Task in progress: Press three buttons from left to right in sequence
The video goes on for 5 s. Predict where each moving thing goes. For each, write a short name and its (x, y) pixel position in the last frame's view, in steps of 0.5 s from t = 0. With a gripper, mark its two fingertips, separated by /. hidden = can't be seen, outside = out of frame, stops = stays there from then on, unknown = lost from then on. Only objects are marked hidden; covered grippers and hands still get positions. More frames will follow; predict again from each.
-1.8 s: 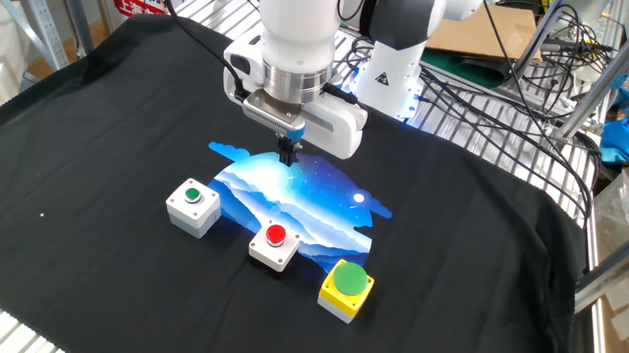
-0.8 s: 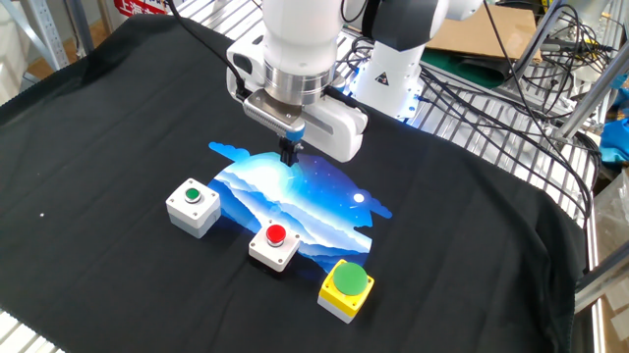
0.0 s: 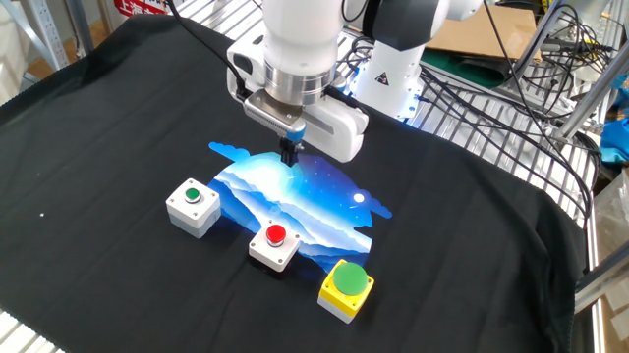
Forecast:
gripper: (289, 162)/(289, 162) (289, 163)/(289, 163) (289, 163)/(289, 163) (287, 168)/(287, 168) (253, 176)/(253, 176) (229, 172)/(229, 172) (217, 177)/(217, 177) (203, 186)/(203, 186) (210, 193)/(210, 193) stops

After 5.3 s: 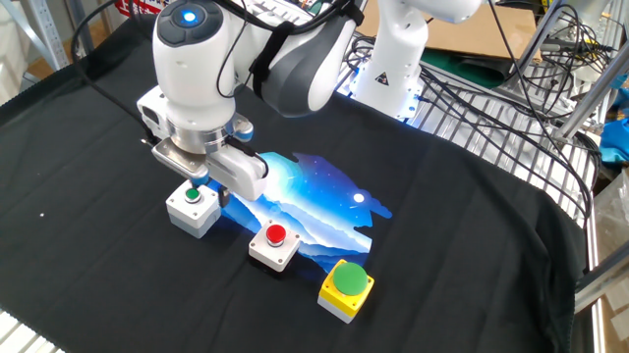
gripper: (212, 196)/(212, 196) (212, 196)/(212, 196) (194, 184)/(232, 208) (194, 187)/(235, 207) (197, 181)/(236, 204) (209, 182)/(246, 206) (200, 185)/(237, 207) (192, 194)/(229, 216) stops

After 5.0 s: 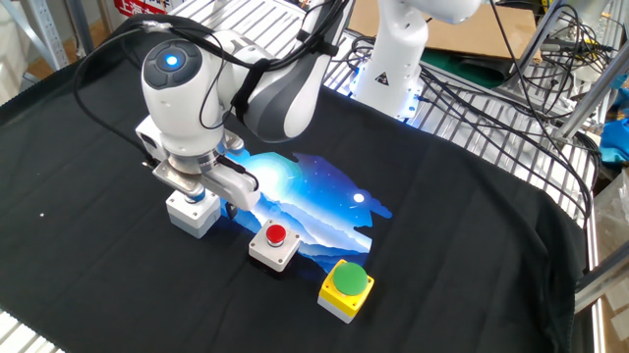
gripper: (196, 193)/(232, 214) (196, 195)/(232, 216) (195, 196)/(231, 216) (195, 196)/(231, 217) (195, 197)/(231, 218) (194, 195)/(230, 216) (189, 179)/(227, 201) (199, 186)/(239, 207) (225, 196)/(263, 218) (234, 200)/(271, 224) (234, 204)/(271, 228)

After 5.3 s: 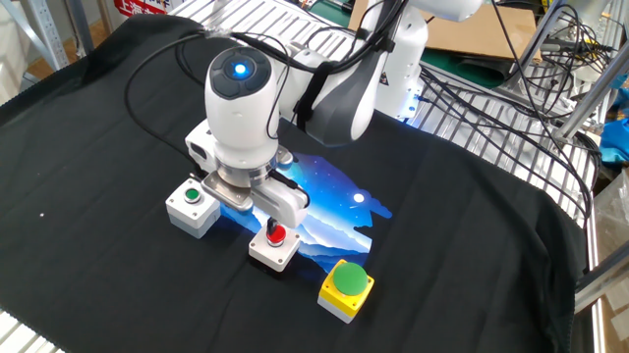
gripper: (234, 206)/(271, 230) (234, 209)/(271, 233) (235, 209)/(273, 232) (236, 209)/(274, 232) (235, 212)/(272, 235) (233, 214)/(271, 237) (235, 209)/(273, 232) (237, 197)/(276, 221) (266, 202)/(306, 228) (298, 217)/(338, 245) (305, 221)/(345, 249)

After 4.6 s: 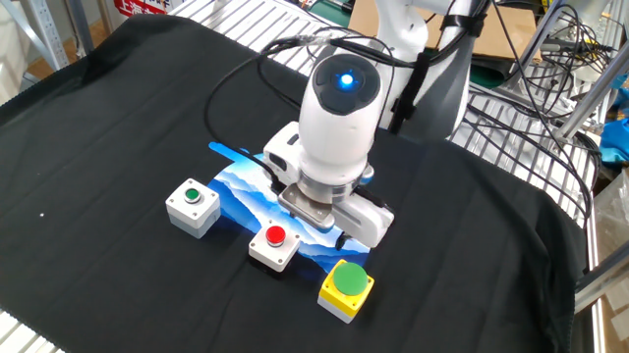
gripper: (297, 217)/(337, 245) (305, 221)/(345, 249) (325, 239)/(366, 267) (307, 246)/(350, 271) (307, 245)/(350, 271) (308, 242)/(350, 268) (306, 249)/(348, 273) (309, 261)/(351, 285) (313, 244)/(355, 267) (312, 247)/(353, 270) (311, 249)/(351, 275)

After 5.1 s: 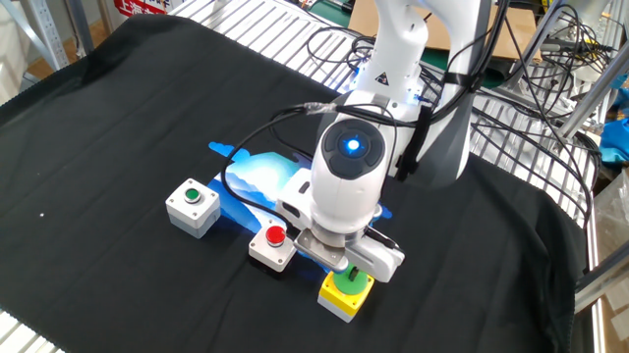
gripper: (310, 249)/(350, 274) (310, 248)/(350, 274) (308, 254)/(348, 280) (307, 257)/(346, 283) (306, 257)/(346, 283) (305, 256)/(345, 282) (303, 236)/(343, 264) (298, 225)/(340, 253) (269, 197)/(311, 224) (247, 176)/(292, 201) (239, 170)/(284, 195)

